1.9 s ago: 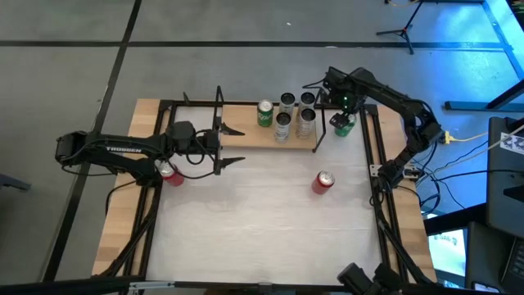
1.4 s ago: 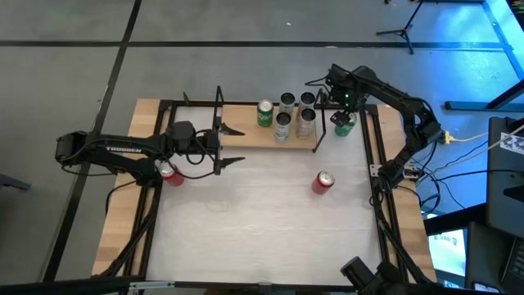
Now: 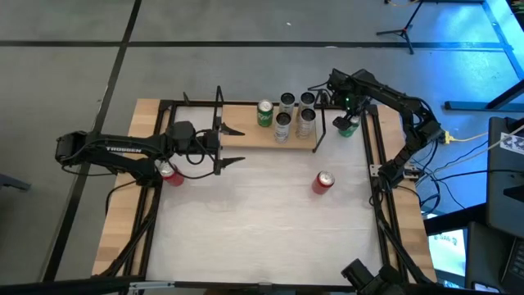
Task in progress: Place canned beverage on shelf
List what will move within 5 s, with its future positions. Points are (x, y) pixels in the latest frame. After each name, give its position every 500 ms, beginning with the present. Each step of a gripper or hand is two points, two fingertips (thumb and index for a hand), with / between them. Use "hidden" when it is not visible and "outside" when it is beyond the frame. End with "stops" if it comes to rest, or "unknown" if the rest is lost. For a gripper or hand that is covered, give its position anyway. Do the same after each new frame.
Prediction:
green soda can: (348, 126) (348, 126) (349, 127) (348, 133) (348, 142) (348, 153) (347, 168) (338, 193) (316, 218) (291, 210) hidden
robot's left gripper: (245, 134)/(245, 157) (245, 134)/(245, 157) (245, 134)/(245, 157) (245, 134)/(245, 157) (245, 134)/(245, 157) (245, 134)/(245, 157) (246, 138)/(245, 161) (247, 149)/(244, 172) (249, 159)/(247, 182) (250, 162)/(249, 183) (249, 164)/(249, 185)
robot's right gripper: (347, 127)/(358, 115) (345, 126)/(357, 114) (347, 127)/(356, 118) (345, 130)/(354, 119) (347, 147)/(356, 135) (344, 156)/(352, 144) (343, 173)/(351, 161) (346, 196)/(355, 183) (318, 223)/(321, 207) (291, 204)/(290, 188) (291, 185)/(290, 170)

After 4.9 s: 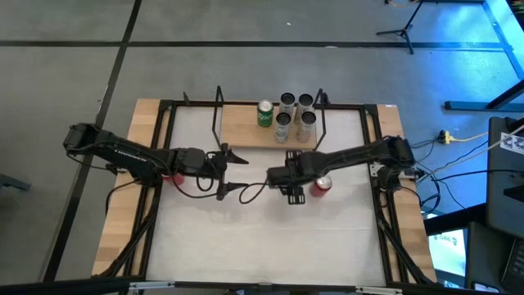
green soda can: hidden hidden (287, 183) (287, 183) (287, 183) (286, 181) (283, 179) (280, 176) (267, 159) (262, 139) (262, 134)
robot's left gripper: (249, 164)/(249, 185) (249, 164)/(249, 185) (250, 163)/(249, 184) (266, 160)/(267, 180) (291, 164)/(291, 184) (293, 168)/(292, 187) (293, 170)/(293, 189) (291, 174)/(290, 189) (267, 148)/(272, 163) (261, 127)/(268, 141) (263, 121)/(270, 133)
robot's right gripper: (290, 185)/(290, 170) (287, 189)/(286, 169) (297, 187)/(298, 165) (309, 170)/(314, 149) (303, 172)/(308, 152) (302, 176)/(306, 156) (302, 176)/(306, 156) (302, 180)/(305, 159) stops

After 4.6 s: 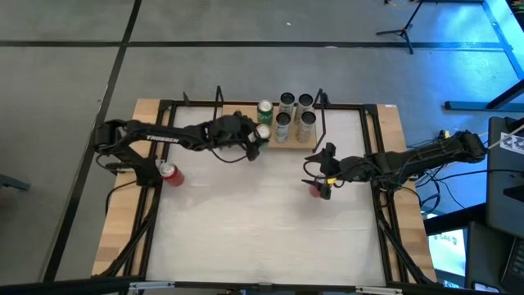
robot's left gripper: (262, 126)/(268, 139) (263, 120)/(270, 132) (263, 118)/(270, 131) (262, 118)/(271, 131) (262, 113)/(271, 129) (251, 119)/(258, 138) (217, 147)/(225, 163) (184, 159)/(197, 172) (167, 163)/(181, 176) (164, 163)/(178, 176) (165, 167)/(178, 180)

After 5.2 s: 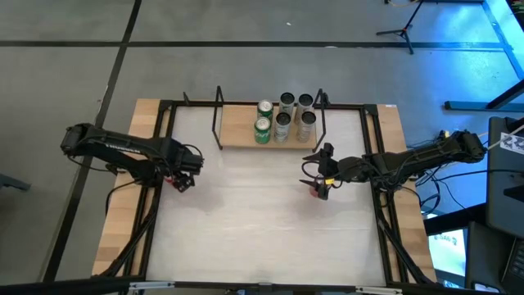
red soda can: (173, 175) (195, 169) (219, 155) (235, 135) (236, 121) (237, 112) stops
human hand: outside outside outside outside outside (204, 291)/(193, 279) (205, 288)/(196, 273) (206, 286)/(199, 270) (208, 283)/(201, 268) (209, 281)/(203, 265) outside
robot's left gripper: (169, 169)/(180, 182) (180, 166)/(189, 177) (207, 146)/(214, 160) (231, 116)/(237, 131) (231, 99)/(236, 113) (231, 100)/(236, 113) (234, 99)/(239, 112) (237, 100)/(242, 113) (239, 100)/(244, 113) (239, 100)/(244, 114) (237, 94)/(242, 110)
robot's right gripper: (299, 180)/(303, 159) (299, 180)/(303, 159) (299, 180)/(303, 160) (300, 181)/(303, 161) (300, 174)/(305, 155) (300, 165)/(308, 146) stops

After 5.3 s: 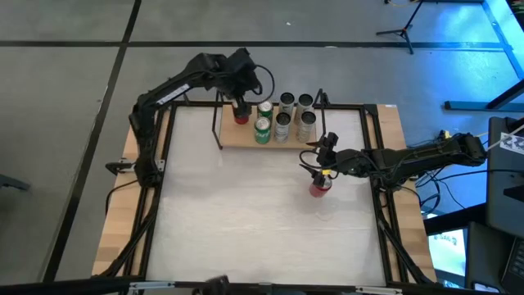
robot's left gripper: (243, 91)/(249, 109) (267, 128)/(269, 148) (291, 161)/(291, 183) (309, 166)/(311, 188) (320, 164)/(323, 184) (325, 166)/(327, 186) stops
robot's right gripper: (300, 164)/(306, 144) (309, 183)/(313, 161) (325, 191)/(328, 172) (328, 190)/(332, 172) stops

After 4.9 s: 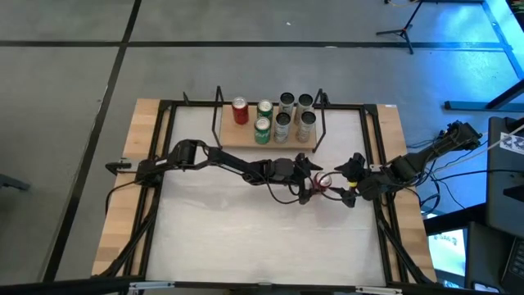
red soda can: (321, 183) (315, 182) (310, 181) (297, 177) (261, 159) (255, 148) (248, 137) (244, 129) stops
robot's left gripper: (324, 169)/(326, 189) (324, 173)/(326, 186) (321, 173)/(325, 188) (305, 167)/(311, 184) (253, 146)/(263, 160) (235, 133)/(247, 143) (238, 121)/(250, 129) (239, 120)/(252, 127) stops
robot's right gripper: (329, 188)/(335, 170) (329, 189)/(335, 171) (329, 189)/(334, 170) (329, 186)/(335, 169) (329, 186)/(335, 168) (326, 175)/(335, 158) stops

